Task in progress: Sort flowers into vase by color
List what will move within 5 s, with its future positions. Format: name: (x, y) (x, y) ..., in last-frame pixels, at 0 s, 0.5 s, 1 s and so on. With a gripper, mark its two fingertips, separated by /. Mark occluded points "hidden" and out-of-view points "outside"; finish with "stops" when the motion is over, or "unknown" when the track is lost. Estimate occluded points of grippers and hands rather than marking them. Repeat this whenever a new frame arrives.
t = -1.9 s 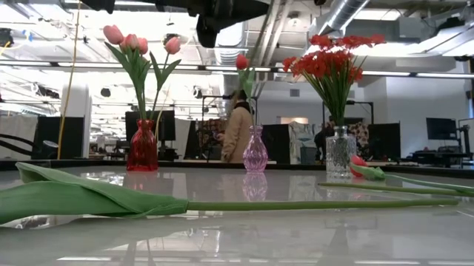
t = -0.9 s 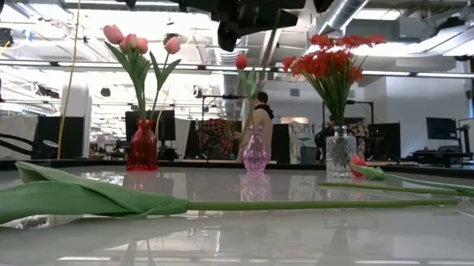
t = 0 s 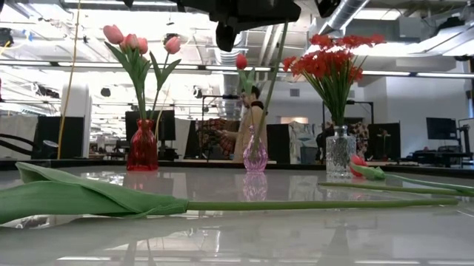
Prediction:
red tulip: (276, 72) (273, 59) (268, 44) (259, 42) (248, 46) (249, 47) (252, 54) (255, 62) (258, 70) (256, 84) (254, 92)
robot's left gripper: (300, 15)/(300, 15) (296, 14)/(296, 14) (274, 7)/(274, 7) (258, 33)/(258, 33) (251, 43)/(251, 43) (251, 43)/(251, 43) (275, 31)/(275, 31) (264, 54)/(264, 54) (261, 66)/(261, 66) (259, 83)/(259, 83) (253, 88)/(258, 87)
robot's right gripper: outside outside (353, 9)/(340, 30) (363, 29)/(349, 46) (361, 31)/(347, 47) (351, 30)/(340, 46) (348, 29)/(337, 45) (361, 31)/(347, 47) (361, 33)/(347, 49) (360, 30)/(346, 46) (360, 30)/(346, 46)

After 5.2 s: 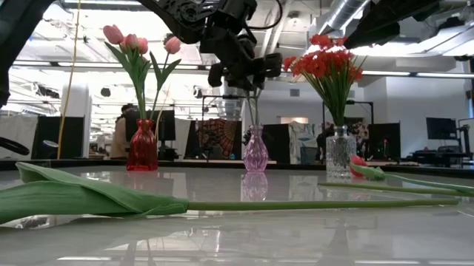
red tulip: (407, 177) (407, 177) (407, 177) (407, 177) (407, 177) (407, 177) (405, 178) (386, 168) (288, 64) (234, 33) (231, 45)
robot's left gripper: (253, 88)/(262, 87) (251, 90)/(260, 92) (251, 72)/(259, 76) (241, 45)/(246, 43) (223, 51)/(223, 44) (221, 53)/(218, 44) (218, 65)/(214, 58) (217, 67)/(214, 58) (217, 58)/(213, 48) (199, 44)/(196, 36) (196, 44)/(194, 35)
robot's right gripper: (360, 30)/(346, 46) (356, 32)/(343, 48) (338, 28)/(331, 45) (321, 68)/(326, 85) (379, 155)/(402, 156) (376, 174)/(397, 171) (381, 195)/(398, 192) (400, 181)/(401, 181) (299, 79)/(299, 80) (224, 26)/(225, 27) (229, 53)/(230, 53)

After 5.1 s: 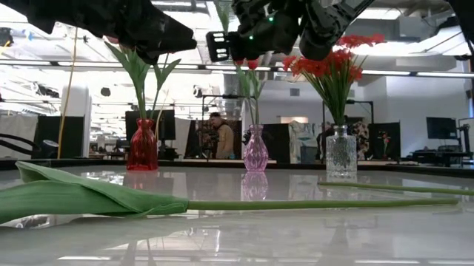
red tulip: (255, 100) (255, 100) (255, 100) (255, 100) (255, 100) (259, 100) (262, 100) (264, 100) stops
red tulip: (233, 49) (241, 58) (243, 64) (241, 70) (242, 79) (246, 82) (250, 83) (252, 86) (254, 88) stops
red tulip: (247, 99) (247, 99) (247, 99) (248, 99) (250, 99) (254, 99) (257, 99) (260, 99) stops
pink glass vase: (256, 150) (256, 150) (256, 150) (256, 150) (257, 150) (262, 150) (263, 150) (267, 150) stops
robot's left gripper: (196, 45)/(194, 37) (195, 48)/(193, 40) (195, 48)/(193, 40) (195, 48)/(193, 40) (195, 49)/(192, 41) (195, 49)/(192, 41) (194, 52)/(191, 44) (193, 54)/(190, 46) (193, 55)/(190, 47) (193, 55)/(190, 47) (191, 59)/(188, 51)
robot's right gripper: (232, 52)/(232, 52) (244, 61)/(245, 61) (246, 67)/(246, 67) (245, 76)/(246, 76) (245, 86)/(246, 85) (245, 88)/(246, 87) (251, 88)/(252, 87) (256, 90)/(257, 90) (259, 90)/(260, 90) stops

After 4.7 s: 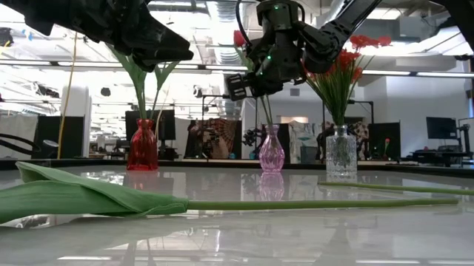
red tulip: (174, 202) (174, 202) (174, 202) (174, 202) (174, 202) (174, 202) (174, 202) (174, 202) (174, 202) (184, 199) (236, 135)
robot's left gripper: (192, 56)/(190, 48) (191, 60)/(188, 53) (190, 63)/(187, 56) (190, 64)/(188, 57) (178, 44)/(177, 35) (166, 43)/(163, 31) (158, 2)/outside (183, 14)/outside (179, 19)/(171, 4) (177, 23)/(169, 9) outside
robot's right gripper: (258, 90)/(261, 89) (256, 89)/(263, 87) (260, 82)/(272, 72) (256, 72)/(265, 61) (244, 57)/(255, 45) (217, 13)/(234, 6) outside/(281, 23) (286, 130)/(266, 137) (220, 195)/(216, 194) (235, 239)/(234, 231) (249, 122)/(249, 122)

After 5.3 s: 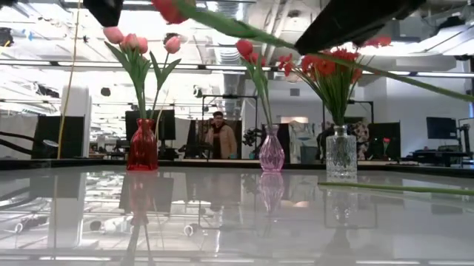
red tulip: (290, 44) (290, 16) (288, 9) (294, 4) (285, 4) (281, 4) (281, 4) (280, 4) (279, 4) (273, 4) (268, 4)
robot's right gripper: (294, 58)/(294, 58) outside outside outside outside outside outside outside outside outside outside

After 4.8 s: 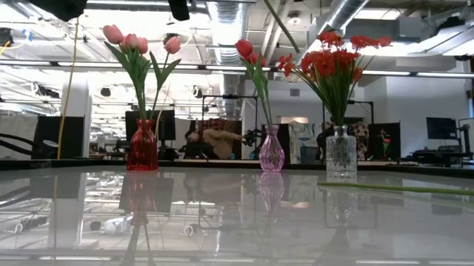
red tulip: (269, 4) (266, 4) (269, 4) (240, 24) (270, 47) (275, 51) (276, 54) (274, 61) (270, 72) (269, 80) (269, 85)
robot's left gripper: outside outside outside outside (269, 38)/(269, 38) (286, 45)/(286, 45) (281, 42)/(281, 42) (277, 49)/(277, 49) (272, 63)/(272, 63) (272, 70)/(272, 69) (271, 76)/(271, 76)
robot's right gripper: outside outside outside outside (308, 51)/(315, 51) (326, 57)/(333, 54) stops

